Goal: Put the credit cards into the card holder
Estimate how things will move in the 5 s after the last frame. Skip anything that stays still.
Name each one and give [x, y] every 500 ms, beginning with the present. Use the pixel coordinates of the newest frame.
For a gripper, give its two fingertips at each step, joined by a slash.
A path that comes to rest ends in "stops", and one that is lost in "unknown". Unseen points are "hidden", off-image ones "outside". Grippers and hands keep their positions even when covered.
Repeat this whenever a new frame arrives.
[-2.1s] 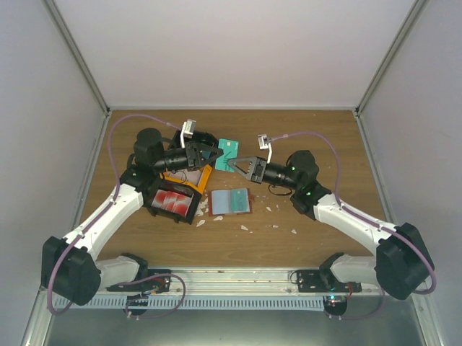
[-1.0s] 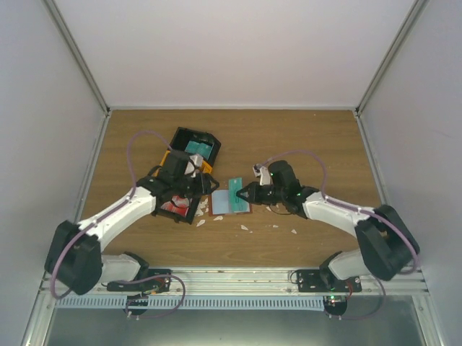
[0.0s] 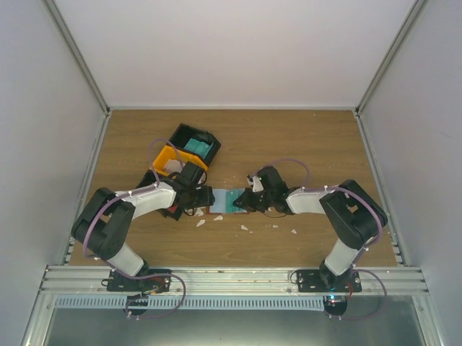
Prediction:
brown card holder: [228, 201] [228, 201] [228, 201] [230, 201] [233, 202] [236, 202] [239, 203] stops
robot's left gripper: [200, 202]/[214, 199] [207, 202]/[216, 201] [208, 202]/[216, 201] [209, 203]/[214, 202] [213, 205]/[217, 204] [215, 206]/[218, 205] [216, 207]/[220, 206] stops
robot's right gripper: [234, 204]/[235, 204] [231, 204]/[231, 204] [229, 204]/[229, 204] [227, 203]/[227, 203] [229, 203]/[229, 204] [227, 202]/[233, 206] [235, 197]/[245, 200] [257, 197]/[270, 199] [259, 195]/[265, 196] stops

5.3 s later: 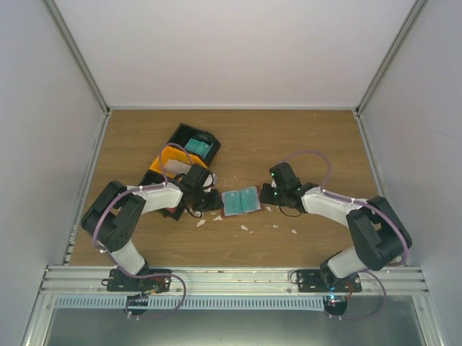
robot's left gripper: [219, 207]/[223, 206] [223, 205]/[228, 204] [225, 203]/[230, 202] [210, 206]/[215, 205] [222, 200]/[227, 200] [222, 205]/[225, 204] [221, 203]/[224, 203] [225, 196]/[232, 195] [228, 202]/[237, 202] [228, 202]/[233, 202] [225, 203]/[231, 203]
robot's right gripper: [262, 195]/[263, 195] [253, 188]/[254, 188] [234, 194]/[235, 195] [225, 198]/[231, 199] [226, 198]/[230, 199] [229, 197]/[232, 198] [246, 194]/[255, 196] [245, 201]/[253, 203] [244, 200]/[251, 202] [240, 201]/[247, 203] [239, 199]/[241, 200]

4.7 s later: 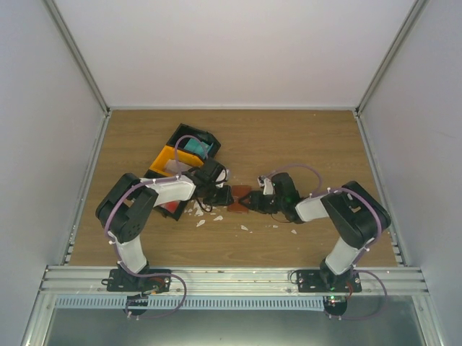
brown card holder: [239, 199] [253, 194] [281, 188] [267, 200] [255, 205] [253, 203] stops
robot's left gripper: [229, 202]/[233, 202] [222, 195]/[231, 196] [215, 171]/[227, 171] [203, 158]/[215, 157] [200, 159]/[214, 158] [220, 195]/[234, 193] [225, 205]/[238, 202] [231, 206]/[242, 204] [235, 205]/[245, 203] stops
robot's right gripper: [239, 201]/[245, 203] [242, 194]/[244, 194] [283, 186]/[286, 186] [265, 203]/[268, 202] [233, 206]/[244, 203] [262, 192]/[277, 193] [263, 211]/[269, 212] [259, 213]/[267, 213] [260, 197]/[271, 197] [266, 198]/[267, 198] [262, 193]/[262, 193]

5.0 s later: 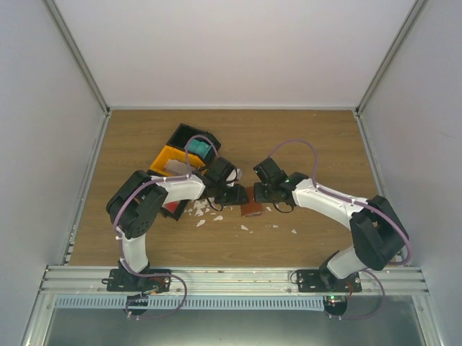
robot's right gripper: [261, 194]/[262, 194] [255, 199]/[256, 199] [253, 199]/[254, 198] [253, 199]/[255, 199] [252, 200]/[256, 200] [255, 200]/[256, 200] [256, 200]/[256, 200] [254, 202]/[255, 202] [253, 202]/[254, 202] [251, 198]/[254, 198] [256, 197]/[259, 197]

